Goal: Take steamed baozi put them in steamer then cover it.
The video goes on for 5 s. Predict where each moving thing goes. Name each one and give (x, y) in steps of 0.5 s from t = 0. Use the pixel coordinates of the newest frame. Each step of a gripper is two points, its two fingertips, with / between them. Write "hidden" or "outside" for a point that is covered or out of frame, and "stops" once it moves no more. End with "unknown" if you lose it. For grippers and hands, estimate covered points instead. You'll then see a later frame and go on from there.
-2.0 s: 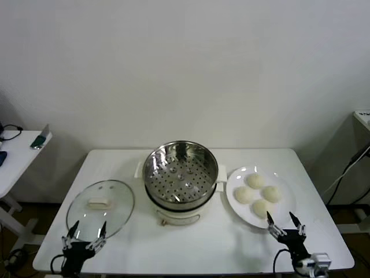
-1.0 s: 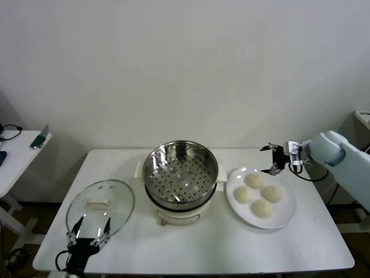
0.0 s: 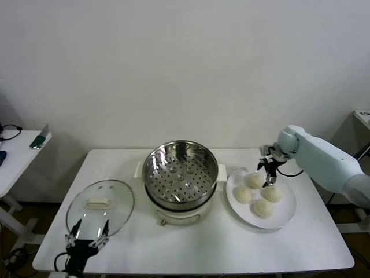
white steamed bun: (255, 181) (254, 180) (252, 173) (227, 143) (192, 142) (184, 156) (183, 159) stops
robot's right gripper: (260, 172)/(265, 189) (257, 174)/(260, 188) (255, 162)/(259, 175) (212, 122)/(224, 134) (181, 147)/(197, 152) (177, 159)/(192, 162) (174, 158)/(193, 162) (191, 136)/(209, 148) (247, 156)/(257, 175) (252, 180)/(256, 201) (248, 185)/(250, 204)

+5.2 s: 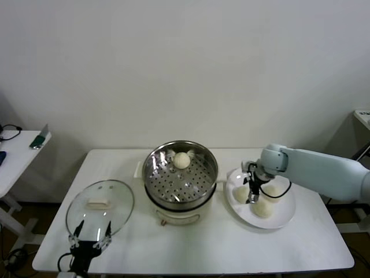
white steamed bun: (243, 195) (242, 194) (243, 167) (206, 146) (174, 161) (165, 173) stops
robot's left gripper: (85, 219)/(111, 220) (85, 218)/(111, 219) (85, 216)/(111, 217) (84, 214)/(111, 215) (81, 214)/(108, 215) (81, 213)/(108, 214) (81, 212)/(108, 213) (84, 209)/(111, 210) stops
robot's right gripper: (247, 186)/(249, 205) (247, 189)/(248, 202) (247, 156)/(248, 169) (201, 136)/(202, 151) (173, 159)/(175, 174) (167, 167)/(169, 182) (172, 158)/(175, 178) (233, 156)/(240, 177) (266, 187)/(274, 208) (264, 195)/(270, 216) (264, 200)/(269, 219)

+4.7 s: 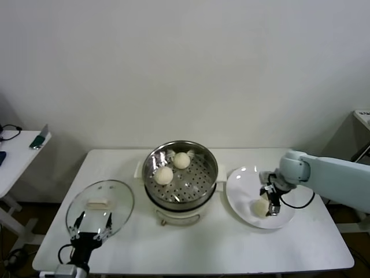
white steamed bun: (262, 208) (261, 207) (259, 189) (220, 168) (190, 165) (183, 182) (179, 193) stops
robot's right gripper: (264, 197)/(269, 218) (263, 200)/(266, 216) (257, 174)/(263, 190) (210, 142)/(225, 154) (180, 170)/(199, 175) (174, 191)/(194, 193) (169, 189)/(192, 192) (200, 156)/(223, 166) (261, 156)/(274, 176) (277, 176)/(285, 195) (275, 183)/(281, 201)

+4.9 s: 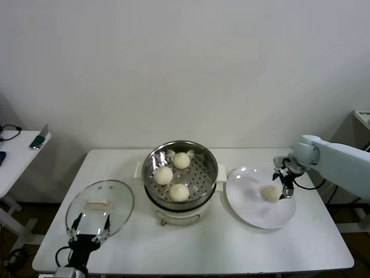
white steamed bun: (272, 193) (271, 193) (271, 193) (258, 155) (209, 142) (197, 166) (197, 173) (197, 177) stops
robot's left gripper: (83, 212)/(110, 213) (83, 212)/(110, 213) (82, 212)/(109, 213) (82, 208)/(110, 210) (80, 209)/(108, 210) (77, 209)/(105, 210) (78, 207)/(105, 209) (76, 206)/(104, 207) (74, 202)/(103, 203) (66, 195)/(95, 201) (69, 202)/(87, 213)
robot's right gripper: (276, 182)/(282, 201) (273, 184)/(278, 201) (275, 186)/(278, 199) (256, 144)/(259, 158) (209, 139)/(213, 154) (200, 160)/(204, 175) (198, 165)/(203, 183) (197, 144)/(201, 164) (221, 102)/(208, 119) (273, 125)/(254, 134) (281, 187)/(261, 193)

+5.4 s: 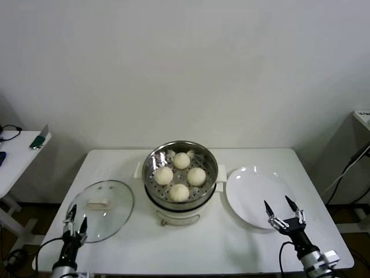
glass lid with white handle: (100, 210) (100, 210) (98, 208) (96, 206) (92, 203) (110, 184) (128, 165) (165, 166) (184, 170) (181, 172) (180, 172)
robot's left gripper: (77, 203)/(88, 216) (86, 192)/(93, 205) (91, 190)/(95, 198) (93, 194)/(94, 195) (82, 183)/(83, 185) (71, 153)/(72, 154) (120, 144)/(121, 146) (165, 142)/(165, 144) (177, 148)/(178, 149) (175, 150)/(176, 151) (175, 150)/(176, 152)
robot's right gripper: (284, 199)/(263, 204) (289, 203)/(266, 207) (291, 203)/(268, 206) (292, 201)/(269, 204) (292, 204)/(269, 207) (291, 208)/(267, 211) (286, 209)/(263, 212) stops

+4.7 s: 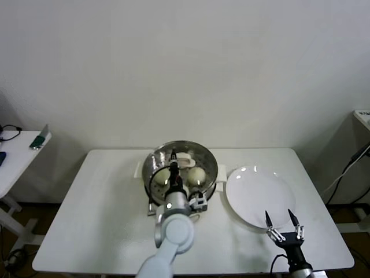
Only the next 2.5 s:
robot's left gripper: (174, 150)/(174, 151) (175, 149)/(176, 155) (172, 147)/(178, 163) (140, 150)/(162, 165) (89, 179)/(117, 184) (83, 197)/(109, 197)
robot's right gripper: (286, 211)/(263, 213) (285, 211)/(263, 212) (284, 211)/(261, 212) (283, 208)/(260, 208) (278, 209)/(255, 209) (276, 209)/(254, 209)

